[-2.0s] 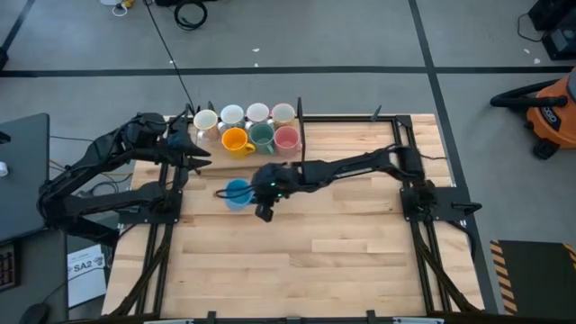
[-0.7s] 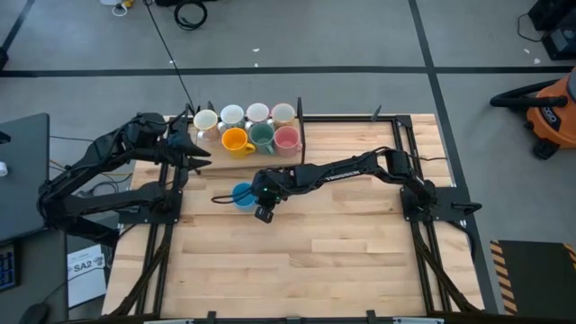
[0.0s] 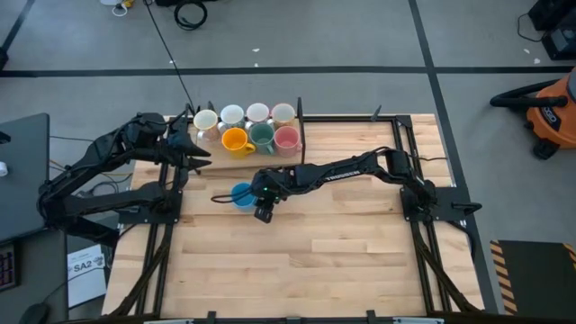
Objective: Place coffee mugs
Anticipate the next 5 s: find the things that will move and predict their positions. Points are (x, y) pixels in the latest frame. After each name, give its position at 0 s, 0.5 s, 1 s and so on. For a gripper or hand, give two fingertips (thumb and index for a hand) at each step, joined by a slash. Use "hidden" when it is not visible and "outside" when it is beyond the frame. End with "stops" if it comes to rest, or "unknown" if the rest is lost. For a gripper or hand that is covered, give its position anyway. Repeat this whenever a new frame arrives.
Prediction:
blue mug: (245, 197) (244, 198) (244, 198) (244, 198) (244, 198) (244, 198) (244, 198) hidden (240, 195) (220, 172) hidden
robot's left gripper: (211, 155)/(212, 163) (211, 155)/(212, 163) (212, 156)/(213, 163) (231, 175)/(230, 182) (245, 190)/(245, 197) (249, 198)/(250, 205) (250, 202)/(252, 209) (247, 203)/(249, 209) (237, 203)/(237, 205) (224, 185)/(224, 186) (211, 161)/(211, 163)
robot's right gripper: (255, 206)/(258, 197) (253, 210)/(256, 201) (275, 193)/(279, 182) (306, 187)/(312, 177) (322, 196)/(327, 187) (321, 199)/(326, 190) (320, 199)/(325, 190) stops

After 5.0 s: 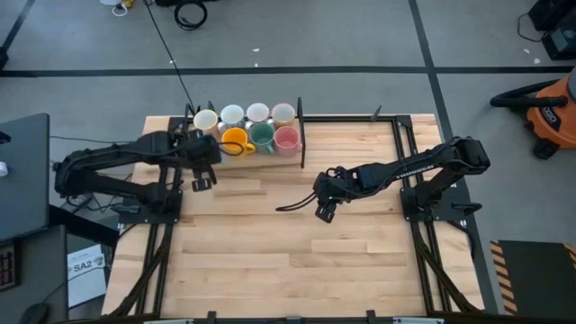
robot's left gripper: (211, 161)/(211, 163) (207, 157)/(207, 159) (208, 157)/(208, 158) (207, 162)/(208, 163) (210, 159)/(210, 161) (213, 156)/(214, 158) (213, 153)/(214, 157) (213, 151)/(215, 158) (221, 141)/(223, 148) (241, 144)/(242, 153) (241, 145)/(242, 153)
robot's right gripper: (318, 202)/(322, 193) (317, 203)/(322, 194) (317, 204)/(322, 194) (317, 204)/(322, 194) (317, 204)/(322, 194) (317, 204)/(322, 194) (317, 204)/(322, 194) (317, 204)/(322, 194) (309, 202)/(313, 193) (302, 206)/(301, 195) (357, 176)/(354, 164)

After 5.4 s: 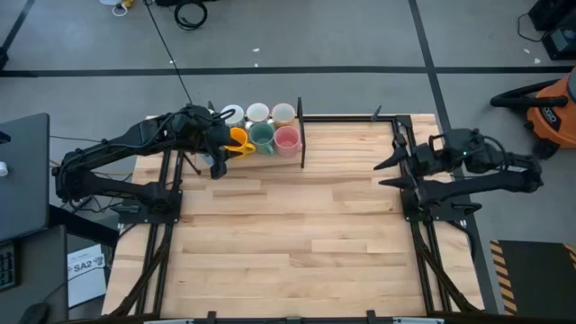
robot's left gripper: (241, 145)/(242, 153) (241, 145)/(242, 153) (241, 146)/(243, 154) (239, 144)/(240, 152) (194, 147)/(195, 155) (170, 164)/(170, 173) (183, 173)/(181, 182) (191, 161)/(190, 170) (218, 168)/(218, 176) (225, 179)/(224, 187) (225, 177)/(225, 185)
robot's right gripper: (378, 184)/(373, 170) (389, 188)/(384, 175) (374, 191)/(370, 179) (366, 192)/(362, 181) stops

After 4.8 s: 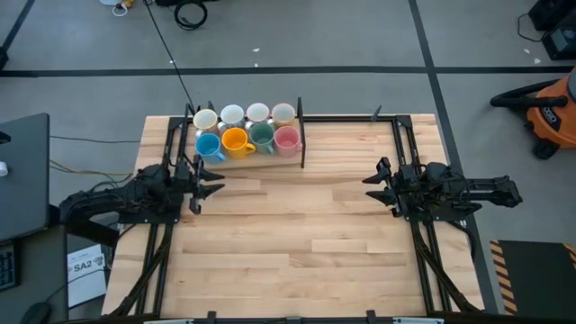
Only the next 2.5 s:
human hand: outside outside (38, 313)/(16, 293) (42, 315)/(22, 296) (49, 319)/(33, 301) (50, 320)/(34, 304)

